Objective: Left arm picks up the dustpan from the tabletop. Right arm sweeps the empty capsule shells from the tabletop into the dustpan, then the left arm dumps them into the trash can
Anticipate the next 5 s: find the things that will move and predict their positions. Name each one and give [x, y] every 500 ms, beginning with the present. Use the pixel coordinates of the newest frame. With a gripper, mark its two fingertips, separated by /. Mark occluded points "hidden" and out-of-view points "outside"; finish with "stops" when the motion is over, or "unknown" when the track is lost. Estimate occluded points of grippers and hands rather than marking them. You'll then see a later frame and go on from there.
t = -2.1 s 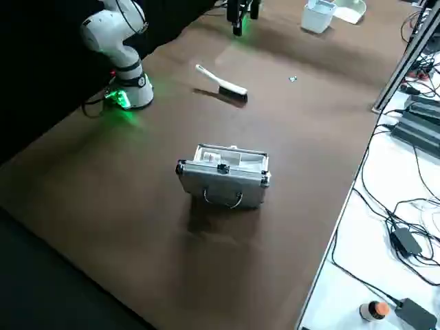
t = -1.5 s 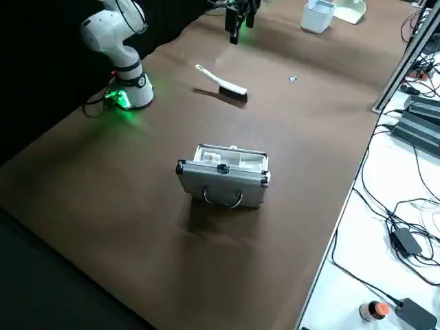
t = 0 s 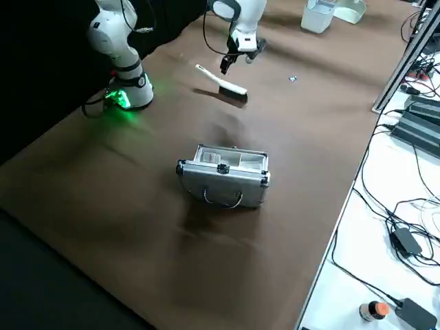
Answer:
robot's right gripper: [224, 73]/[233, 62] [216, 82]/[223, 74] [214, 80]/[220, 73] [210, 81]/[215, 74] [209, 80]/[214, 74] [209, 81]/[213, 76] stops

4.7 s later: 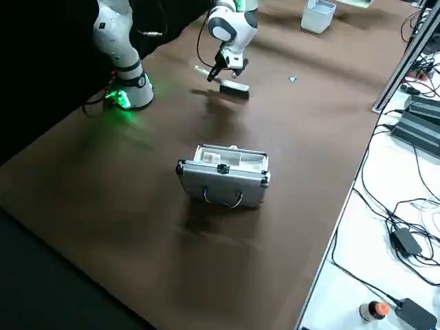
white brush with black bristles: [225, 83] [228, 83] [231, 82] [244, 81] [257, 80] [262, 78] [263, 75] [264, 73] [270, 73] [277, 74] [280, 72]
pale green dustpan: [353, 1] [347, 1] [340, 3] [330, 17] [319, 31] [313, 41] [309, 50] [305, 58] stops
robot's left gripper: outside outside outside [354, 1]/outside [342, 16]/[337, 14] [331, 29]/[326, 27] [324, 36]/[319, 34] stops
robot's right gripper: [209, 81]/[212, 78] [210, 81]/[212, 78] [214, 79]/[217, 76] [228, 74]/[230, 71] [241, 73]/[244, 70] [249, 68]/[252, 66] [252, 63]/[255, 61] [251, 64]/[254, 63] [254, 60]/[257, 59] [262, 64]/[265, 63] [265, 62]/[268, 61]

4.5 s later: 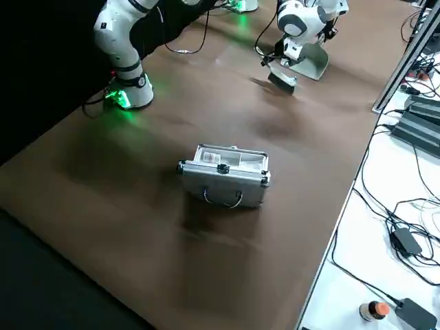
white brush with black bristles: [277, 74] [280, 72] [282, 69] [285, 66] [287, 63] [288, 60] [289, 60] [290, 60] [291, 60] [292, 58] [294, 55]
robot's right gripper: [262, 64]/[265, 63] [265, 62]/[269, 61] [268, 60]/[272, 58] [272, 58]/[275, 56] [273, 55]/[276, 53] [274, 52]/[278, 50] [276, 54]/[279, 52] [275, 56]/[279, 54] [276, 54]/[279, 52] [279, 48]/[282, 45] [279, 41]/[282, 39]

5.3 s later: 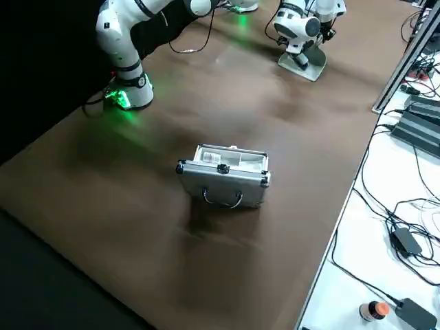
white brush with black bristles: [295, 54] [297, 50] [299, 46] [300, 43] [299, 47] [290, 55] [279, 63] [250, 75] [231, 85] [223, 91] [225, 94]
pale green dustpan: [305, 60] [307, 60] [308, 60] [310, 59] [311, 58] [320, 48] [330, 37] [339, 20] [350, 8] [357, 2] hidden
small silver capsule shell: hidden hidden hidden [303, 66] hidden hidden [330, 41] hidden hidden hidden hidden
robot's left gripper: [324, 40]/[319, 38] [325, 39]/[320, 37] [326, 39]/[321, 37] [327, 40]/[322, 38] [327, 42]/[322, 40] [333, 39]/[327, 37] [342, 30]/[337, 28] [352, 15]/[346, 13] [362, 3]/[356, 1] outside outside
robot's right gripper: [280, 39]/[283, 36] [285, 34]/[290, 31] [285, 29]/[289, 27] [286, 24]/[290, 21] [284, 34]/[288, 31] [285, 35]/[289, 33] [263, 54]/[267, 50] [232, 69]/[235, 66] [209, 75]/[212, 72] [205, 86]/[208, 83] [207, 95]/[210, 91]

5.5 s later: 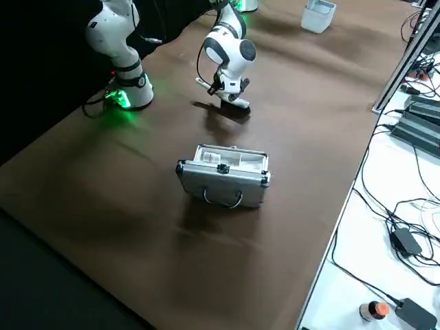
robot's right gripper: [209, 93]/[212, 90] [211, 93]/[214, 89] [212, 89]/[215, 86] [211, 89]/[214, 86] [211, 90]/[214, 87] [211, 91]/[215, 87] [209, 92]/[219, 82] [218, 80]/[229, 67] [237, 66]/[246, 52] [252, 55]/[263, 40] [261, 44]/[273, 28]

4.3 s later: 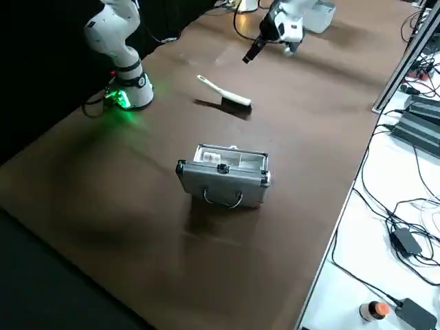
robot's right gripper: [247, 59]/[257, 45] [258, 47]/[270, 32] [261, 34]/[276, 18] [262, 21]/[275, 5] [246, 26]/[262, 10] [227, 32]/[251, 21] [229, 31]/[254, 22] [236, 45]/[259, 33] [242, 51]/[264, 38] [242, 56]/[265, 44] [237, 61]/[260, 49]

